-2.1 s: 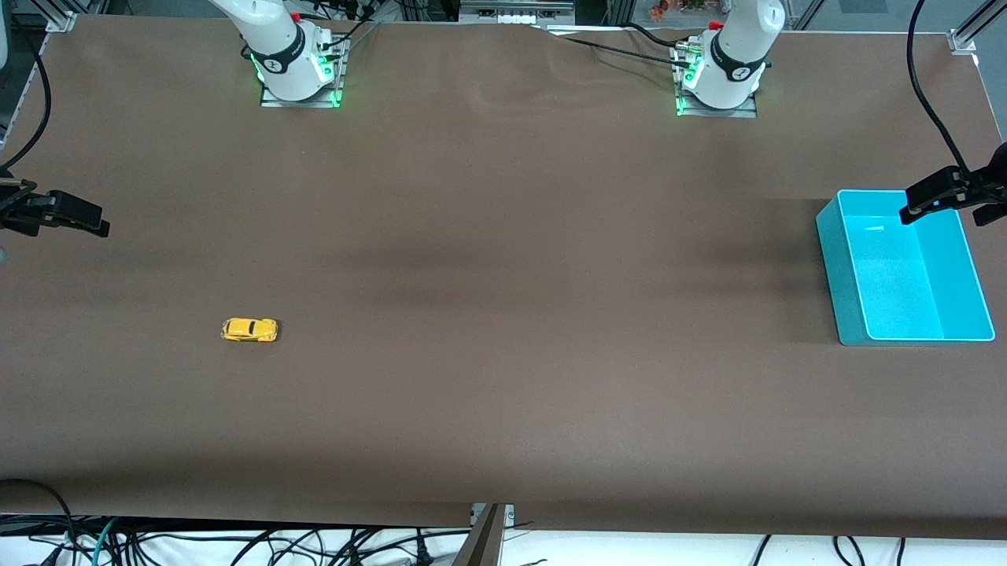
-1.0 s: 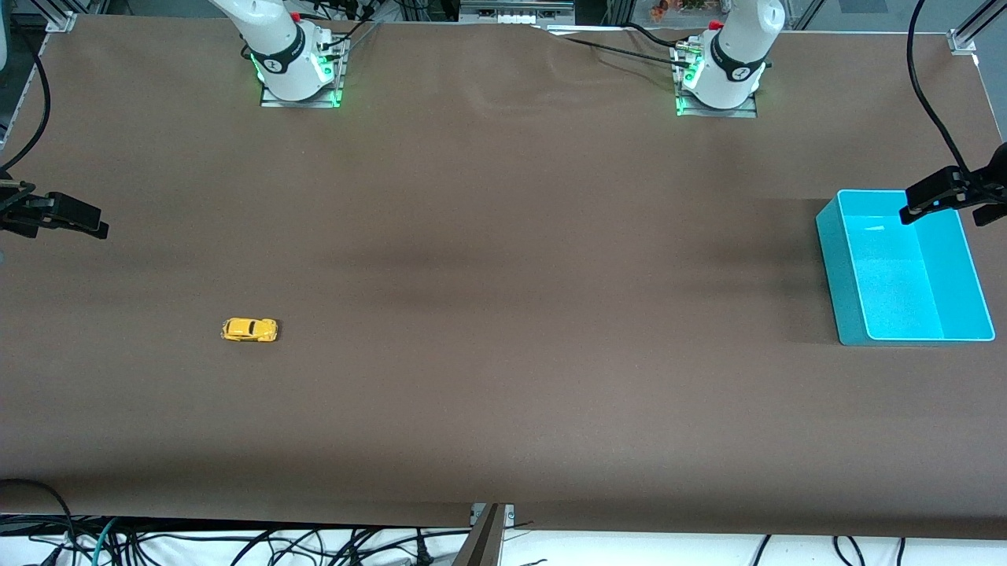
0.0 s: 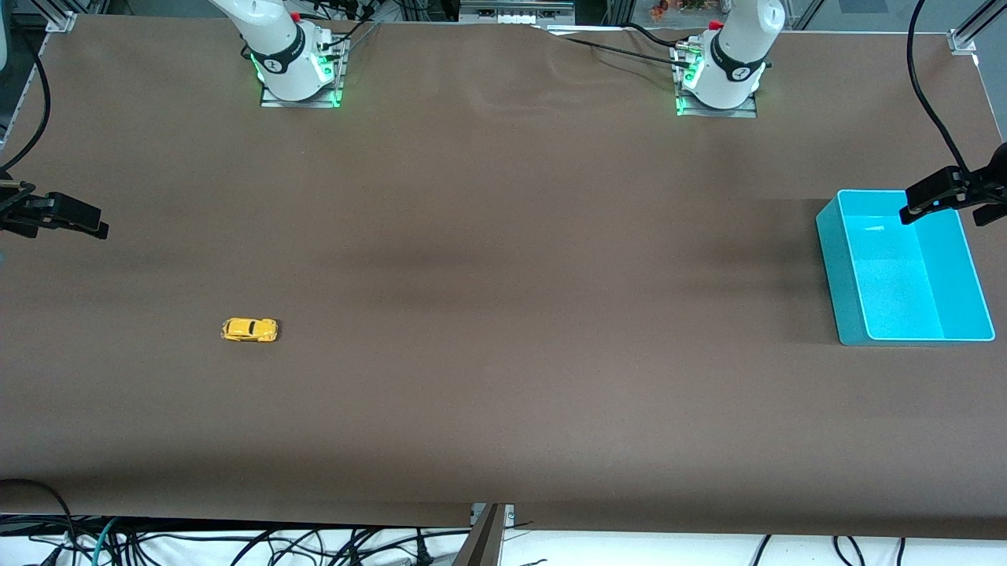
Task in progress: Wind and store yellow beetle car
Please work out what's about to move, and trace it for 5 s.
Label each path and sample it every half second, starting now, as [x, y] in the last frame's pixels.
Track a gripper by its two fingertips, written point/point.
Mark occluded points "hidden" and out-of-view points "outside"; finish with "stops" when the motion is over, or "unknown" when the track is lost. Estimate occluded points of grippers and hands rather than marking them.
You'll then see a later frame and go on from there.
robot's right gripper: [39, 231]/[102, 232] [39, 231]/[102, 232] [39, 231]/[102, 232] [39, 231]/[102, 232] [42, 234]/[105, 235] [51, 240]/[113, 240] [72, 255]/[132, 248] [85, 273]/[142, 254] [125, 311]/[169, 275] [157, 332]/[186, 288] [194, 339]/[211, 294]

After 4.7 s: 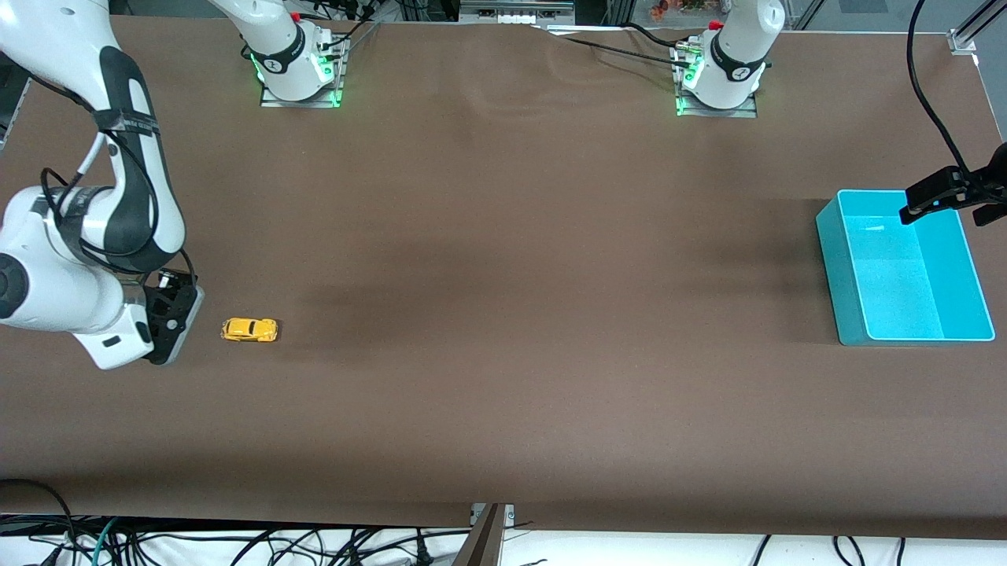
robot's right gripper: [176, 341]/[197, 296] [204, 344]/[218, 300] [223, 351]/[233, 309] [243, 358]/[250, 317] [241, 356]/[247, 315] [232, 352]/[238, 311] [232, 351]/[237, 310] [238, 345]/[241, 313] stops

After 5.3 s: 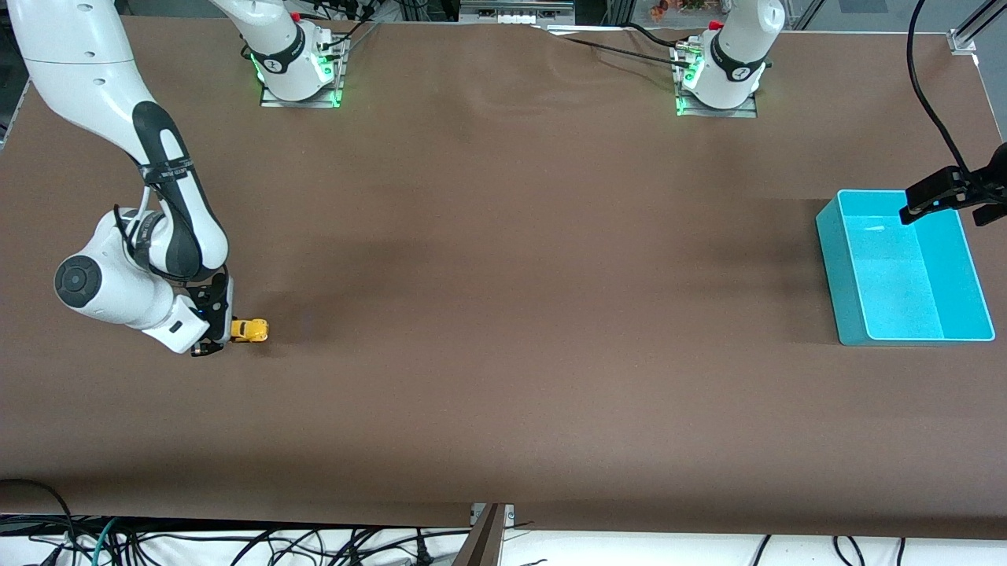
yellow beetle toy car: [241, 330] [228, 330] [215, 330] [203, 330] [190, 330] [189, 330] [298, 328] [424, 324] [558, 318] [692, 313] [749, 310]
robot's right gripper: [231, 339]/[232, 321] [217, 339]/[218, 322] [204, 339]/[205, 322] [191, 339]/[193, 322] [179, 339]/[181, 322] [176, 340]/[178, 320] [160, 368]/[165, 325] [128, 369]/[146, 321] [109, 334]/[146, 289] [100, 283]/[151, 257] [76, 275]/[138, 249]

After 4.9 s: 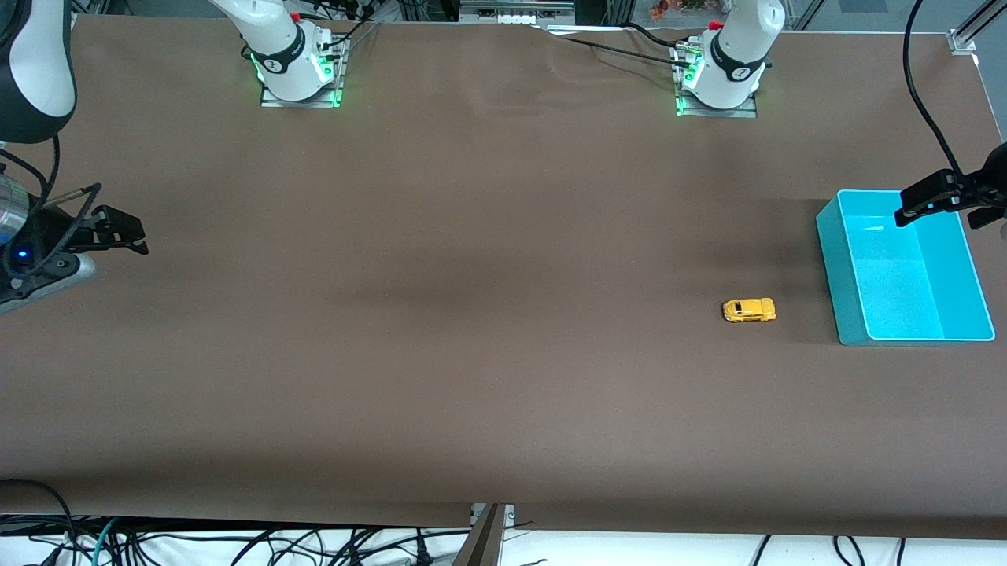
yellow beetle toy car: [749, 310] [749, 310] [749, 310] [749, 310] [749, 310] [749, 310] [749, 310] [748, 310] [750, 310] [775, 303] [840, 274]
robot's left gripper: [900, 219]/[967, 220] [896, 219]/[964, 221] [869, 255]/[931, 256] [817, 291]/[870, 292] [784, 302]/[831, 311] [766, 300]/[803, 330] [758, 299]/[774, 339] [747, 286]/[758, 325] [745, 295]/[752, 319] [767, 296]/[774, 315] [858, 263]/[864, 286]
robot's right gripper: [81, 275]/[142, 249] [36, 268]/[106, 244] [20, 231]/[92, 212] [16, 204]/[88, 194] [23, 199]/[93, 195] stops

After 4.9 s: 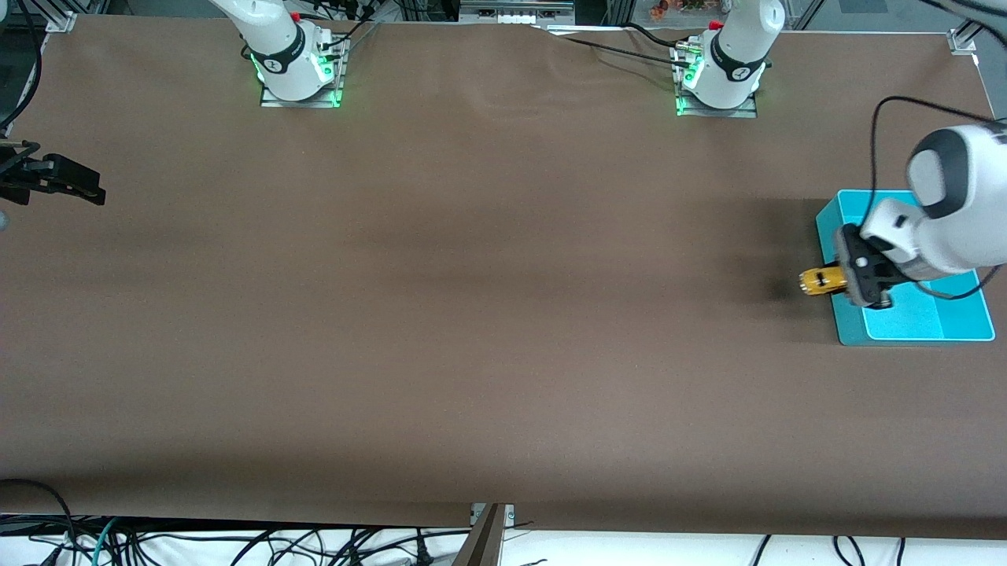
yellow beetle toy car: [826, 280] [883, 255] [893, 238] [870, 228] stops
robot's left gripper: [832, 269]/[838, 291] [904, 250]/[904, 272] [900, 230]/[901, 250] [875, 219]/[876, 240] [883, 214]/[885, 253] [927, 246]/[931, 290] [925, 244]/[946, 293] [892, 217]/[942, 259] [850, 206]/[911, 228] [827, 200]/[891, 200] [826, 199]/[891, 199]

